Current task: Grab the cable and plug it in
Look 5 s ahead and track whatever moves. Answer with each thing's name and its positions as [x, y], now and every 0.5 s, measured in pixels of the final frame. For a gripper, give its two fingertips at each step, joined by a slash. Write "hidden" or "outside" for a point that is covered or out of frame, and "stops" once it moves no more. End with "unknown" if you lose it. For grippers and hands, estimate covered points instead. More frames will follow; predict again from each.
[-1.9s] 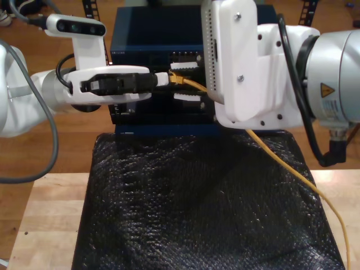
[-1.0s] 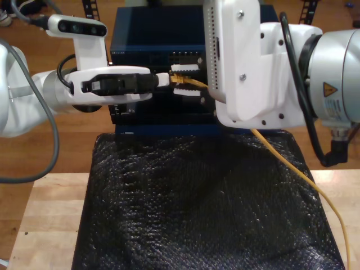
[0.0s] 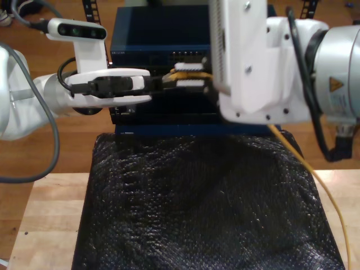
yellow ethernet cable: [284, 142] [304, 139] [324, 135] [335, 139] [313, 172] [307, 175] [301, 178] [300, 178] [299, 181] [295, 184] [291, 186]
robot's left gripper: [183, 89]/[144, 88] [167, 70]/[145, 70] [123, 99]/[118, 105] [67, 127]/[66, 148] outside outside outside outside outside outside outside
robot's right gripper: [185, 80]/[184, 71] [255, 48]/[256, 41] [303, 97]/[303, 91] [303, 126]/[304, 121] [271, 164]/[271, 160] [256, 173]/[256, 169] [253, 164]/[253, 160] [253, 164]/[253, 160] [248, 168]/[248, 164] [238, 172]/[238, 168] [229, 167]/[229, 164]

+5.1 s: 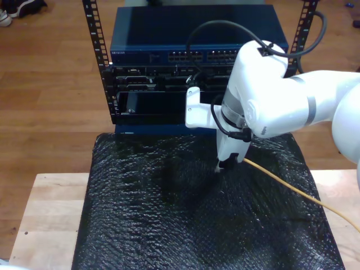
yellow ethernet cable: [290, 187] [290, 182] [289, 176] [292, 173] [302, 176] [304, 176] [301, 173] [303, 167] [304, 162] [301, 153] [301, 150]
robot's right gripper: [227, 165]/[226, 161] [214, 149]/[214, 145] [205, 126]/[205, 122] [209, 115]/[209, 111] [218, 126]/[217, 122] [218, 121]/[217, 117] [212, 113]/[211, 109] [231, 91]/[231, 87] [236, 89]/[237, 85] [230, 77]/[231, 73] [245, 70]/[245, 67]

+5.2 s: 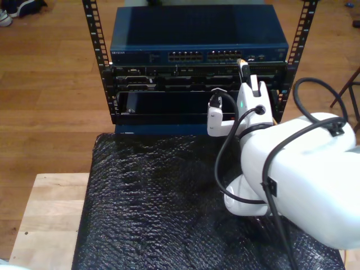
yellow ethernet cable: [303, 149] [301, 149] [299, 148] [299, 147] [298, 147] [298, 146] [298, 146] [298, 146] stops
robot's right gripper: [244, 71]/[245, 68] [245, 69]/[246, 66] [242, 66]/[242, 64] [243, 65]/[243, 62] [242, 65]/[242, 62] [241, 63]/[242, 61] [241, 63]/[242, 60] [242, 62]/[242, 60] [240, 64]/[241, 61] [240, 60]/[241, 57] [240, 61]/[241, 58]

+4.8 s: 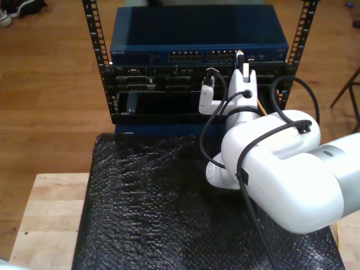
robot's right gripper: [240, 60]/[241, 57] [240, 67]/[242, 56] [247, 84]/[251, 65] [255, 105]/[258, 76] [341, 139]/[335, 103] outside outside outside outside outside outside

